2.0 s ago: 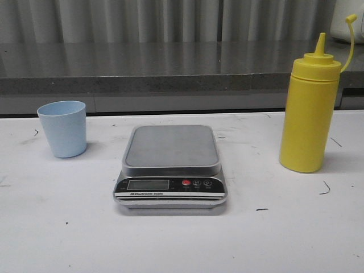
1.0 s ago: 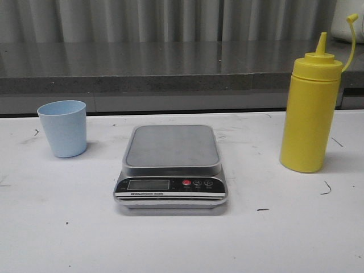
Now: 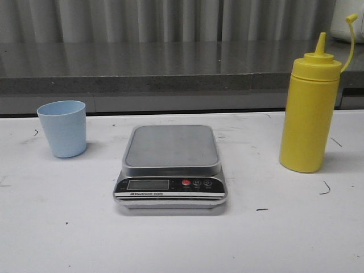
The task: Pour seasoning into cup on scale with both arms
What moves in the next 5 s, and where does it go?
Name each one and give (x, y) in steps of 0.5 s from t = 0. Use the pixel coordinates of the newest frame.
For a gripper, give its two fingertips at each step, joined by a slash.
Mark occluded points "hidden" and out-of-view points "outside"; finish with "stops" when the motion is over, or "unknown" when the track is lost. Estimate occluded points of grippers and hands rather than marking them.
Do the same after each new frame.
light blue cup: (63, 129) (63, 129) (63, 129) (63, 129) (63, 129) (63, 129) (65, 125) (74, 104) (84, 84) (133, 82) (161, 97)
robot's left gripper: outside outside outside outside outside (9, 95)/(39, 96) (25, 114)/(47, 115) (36, 114)/(38, 114) (44, 72)/(46, 72) (113, 45)/(114, 45) (137, 82)/(138, 82)

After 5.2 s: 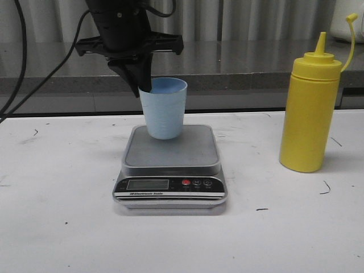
robot's left gripper: (141, 89)/(142, 89) (143, 94)/(144, 94) (142, 95)/(143, 95) (136, 94)/(154, 94) (113, 21)/(144, 20) outside/(27, 9) outside stops
robot's right gripper: outside outside outside outside outside outside outside outside outside outside (342, 122)/outside

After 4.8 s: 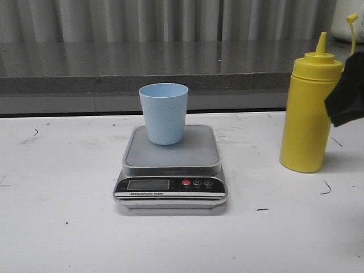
yellow squeeze bottle: (310, 111) (310, 111) (310, 106) (309, 99) (309, 91) (274, 58) (253, 15) (248, 23) (244, 31) (240, 32) (241, 27)
robot's right gripper: (353, 104)/outside (322, 127)/outside (299, 123)/(341, 121) (288, 118)/(322, 116) (288, 107)/(319, 102) (269, 86)/(289, 63) (252, 45)/(263, 17) (245, 51)/(247, 22) (252, 52)/(242, 25) (254, 44)/(240, 18) (252, 43)/(242, 14)

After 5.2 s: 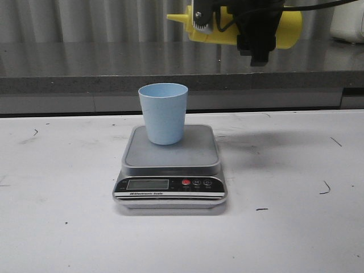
yellow squeeze bottle: (242, 25) (265, 40) (289, 55) (306, 70) (305, 88) (310, 100) (311, 107) stops
robot's right gripper: (250, 44)/(248, 14) (278, 24)/outside (326, 82)/(354, 67) (286, 92)/(313, 83) (283, 102)/(309, 95) (287, 108)/(314, 105) (283, 106)/(316, 102) (313, 114)/(352, 112) outside outside outside

